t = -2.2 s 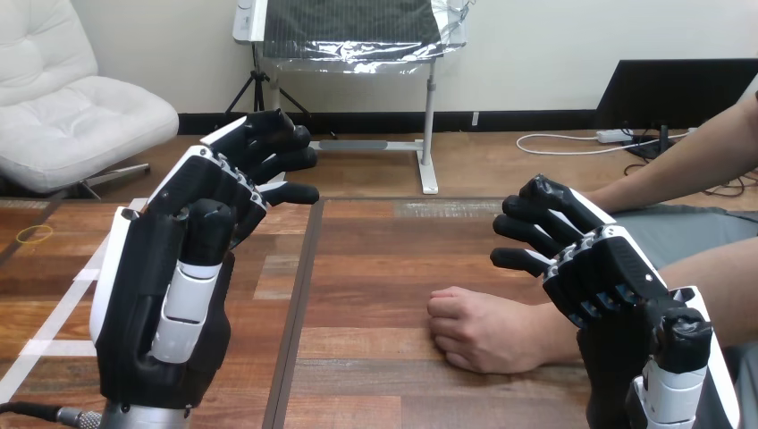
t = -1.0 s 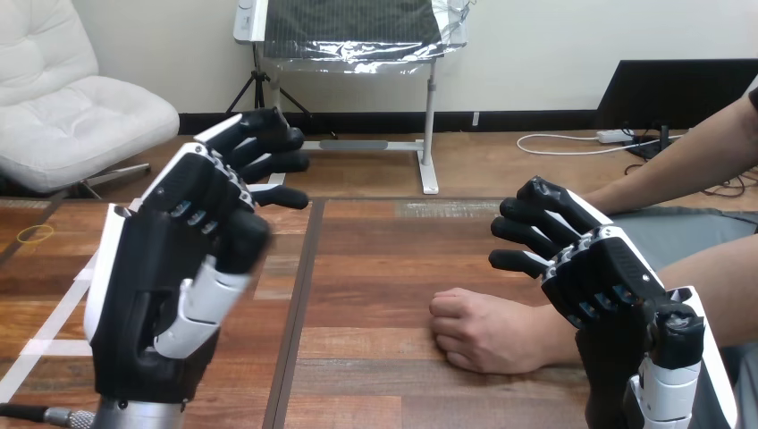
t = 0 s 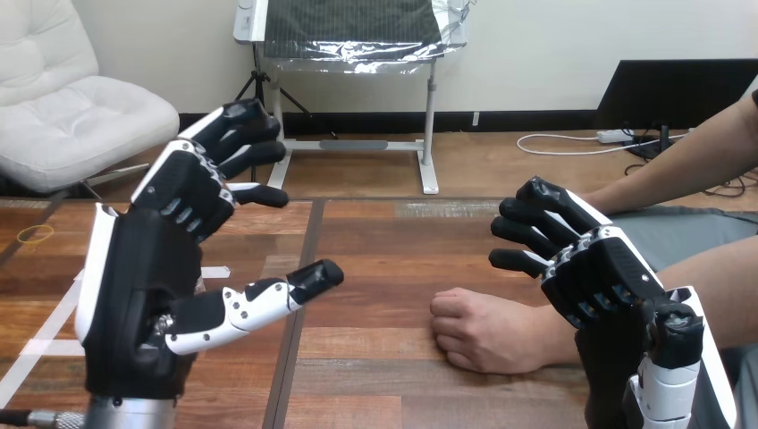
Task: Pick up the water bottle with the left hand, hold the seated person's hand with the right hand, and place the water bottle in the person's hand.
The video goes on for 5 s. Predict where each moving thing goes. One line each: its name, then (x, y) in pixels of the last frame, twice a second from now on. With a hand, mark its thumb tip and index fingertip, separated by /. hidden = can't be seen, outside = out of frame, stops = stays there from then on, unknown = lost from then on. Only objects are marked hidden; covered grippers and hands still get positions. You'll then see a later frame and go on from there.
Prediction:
left robot hand: (339, 273)/(259, 108) (306, 248)/(213, 89) (246, 214)/(134, 60) (198, 193)/(68, 46) (181, 191)/(56, 57) (190, 196)/(61, 73) (206, 203)/(70, 91) (214, 211)/(81, 114) (212, 221)/(92, 142) (216, 234)/(101, 161) (221, 235)/(110, 163)

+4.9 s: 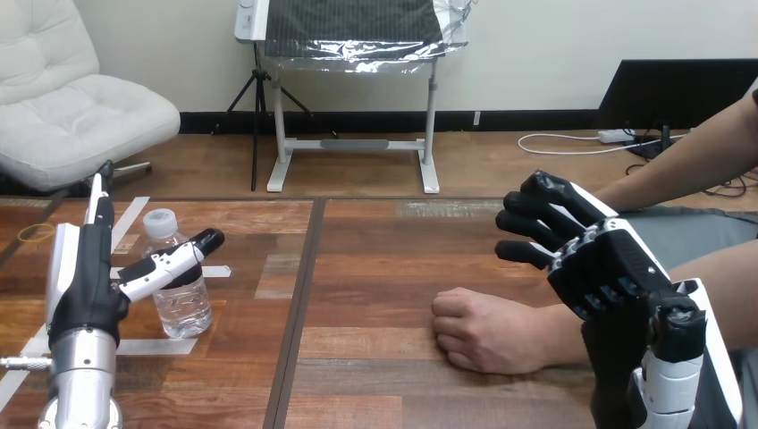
left robot hand: (220, 236)/(109, 164) (222, 232)/(112, 161) (219, 232)/(110, 165) (219, 240)/(109, 175) (218, 245)/(109, 186) (219, 248)/(111, 195) (222, 245)/(117, 197) (226, 238)/(122, 197) (230, 234)/(127, 198) (232, 232)/(130, 200) (235, 231)/(137, 204)

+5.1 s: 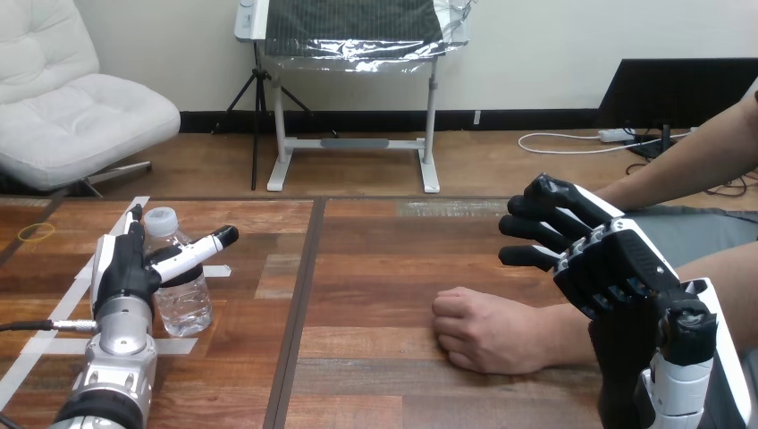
clear water bottle: (178, 276) (180, 273) (180, 272) (178, 272) (178, 274) (184, 276) (181, 271) (178, 281) (179, 313) (181, 334) (181, 343)
left robot hand: (236, 231)/(139, 205) (240, 239)/(146, 207) (241, 252)/(159, 221) (238, 255)/(176, 231) (233, 251)/(192, 233) (238, 251)/(200, 237) (237, 242)/(198, 230) (233, 248)/(195, 235) (234, 276)/(196, 265) (236, 291)/(198, 282) (237, 299)/(199, 290)
right robot hand: (690, 311)/(529, 185) (693, 312)/(531, 185) (693, 313)/(532, 185) (693, 313)/(531, 185) (693, 313)/(531, 185) (690, 312)/(529, 185) (677, 306)/(528, 185) (640, 298)/(518, 189) (592, 290)/(500, 197) (551, 288)/(495, 197) (523, 289)/(496, 198)

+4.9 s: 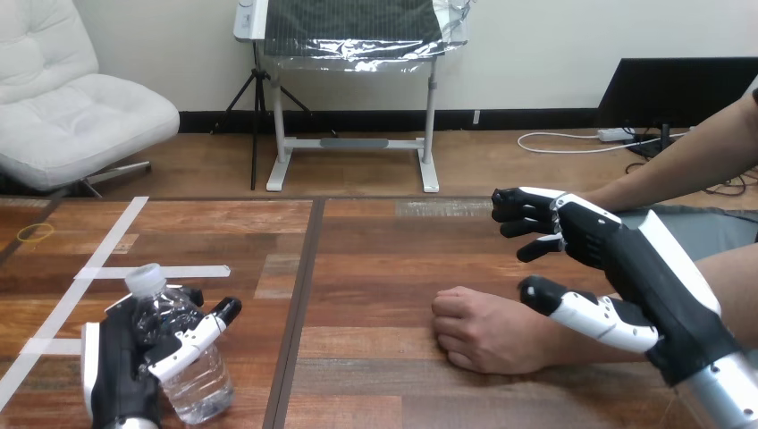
clear water bottle: (181, 348) (179, 329) (178, 303) (179, 240) (179, 173) (173, 126) (175, 119) stops
left robot hand: (237, 303)/(199, 295) (239, 286)/(199, 275) (241, 263)/(200, 249) (249, 204)/(205, 185) (256, 139)/(208, 112) (258, 93)/(210, 67) (261, 87)/(213, 61) stops
right robot hand: (523, 288)/(494, 197) (522, 291)/(502, 200) (522, 291)/(512, 200) (536, 276)/(527, 186) (545, 278)/(534, 184) (551, 300)/(537, 205) (554, 321)/(539, 225) (558, 341)/(541, 244) (561, 353)/(544, 254) (565, 364)/(545, 262) (573, 376)/(549, 272)

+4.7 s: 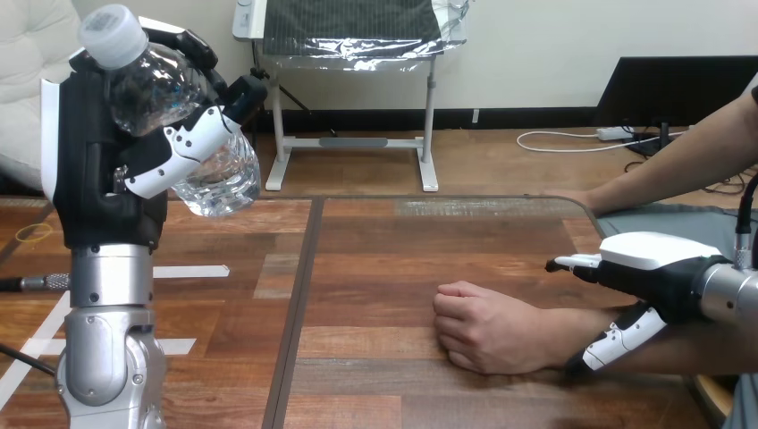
clear water bottle: (174, 116) (171, 116) (168, 115) (163, 115) (155, 114) (147, 113) (144, 112) (143, 111) (141, 109) (138, 107) (135, 105)
left robot hand: (261, 83)/(213, 58) (256, 82)/(210, 58) (251, 81)/(207, 57) (246, 80)/(202, 56) (237, 78)/(194, 55) (229, 75)/(185, 53) (225, 73)/(182, 52) (223, 72)/(181, 51) (222, 70)/(179, 50) (221, 67)/(177, 47) (219, 64)/(174, 44)
right robot hand: (567, 371)/(546, 267) (578, 381)/(552, 277) (588, 391)/(559, 288) (582, 397)/(560, 298) (573, 397)/(560, 305) (566, 391)/(560, 305) (563, 388)/(560, 306) stops

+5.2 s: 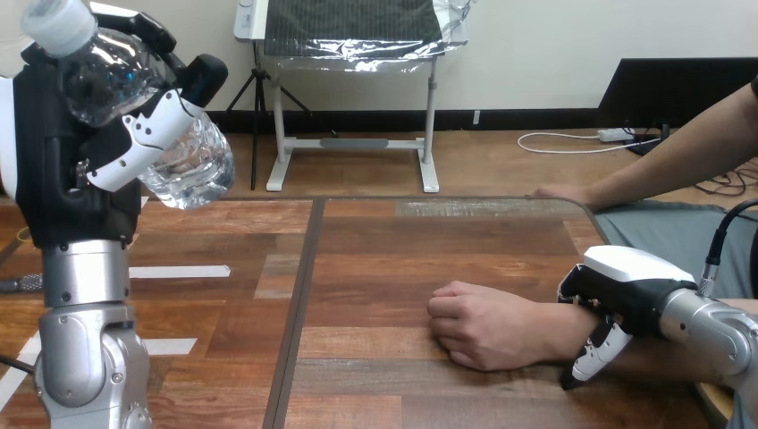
clear water bottle: (133, 103) (133, 103) (133, 103) (133, 103) (133, 103) (133, 103) (135, 104) (141, 108) (155, 122) (176, 135) (192, 146)
left robot hand: (218, 63)/(173, 43) (218, 62)/(173, 43) (218, 62)/(173, 43) (218, 62)/(173, 43) (218, 62)/(173, 43) (219, 62)/(174, 43) (220, 63)/(175, 43) (224, 65)/(180, 47) (235, 82)/(191, 62) (254, 100)/(210, 78) (269, 115)/(226, 91)
right robot hand: (563, 383)/(560, 303) (561, 383)/(559, 303) (561, 383)/(558, 302) (560, 386)/(556, 301) (561, 390)/(556, 304) (564, 397)/(559, 310) (567, 399)/(561, 312) (565, 389)/(560, 303) (564, 380)/(559, 295) (559, 370)/(554, 284) (555, 361)/(551, 275)
human hand on the left: (435, 292)/(436, 311) (434, 292)/(435, 311) (432, 290)/(433, 310) (431, 286)/(430, 308) (432, 284)/(425, 308) (434, 287)/(422, 310) (436, 286)/(416, 311) (438, 262)/(404, 292) (443, 242)/(394, 280) (441, 227)/(386, 272) (439, 216)/(379, 267)

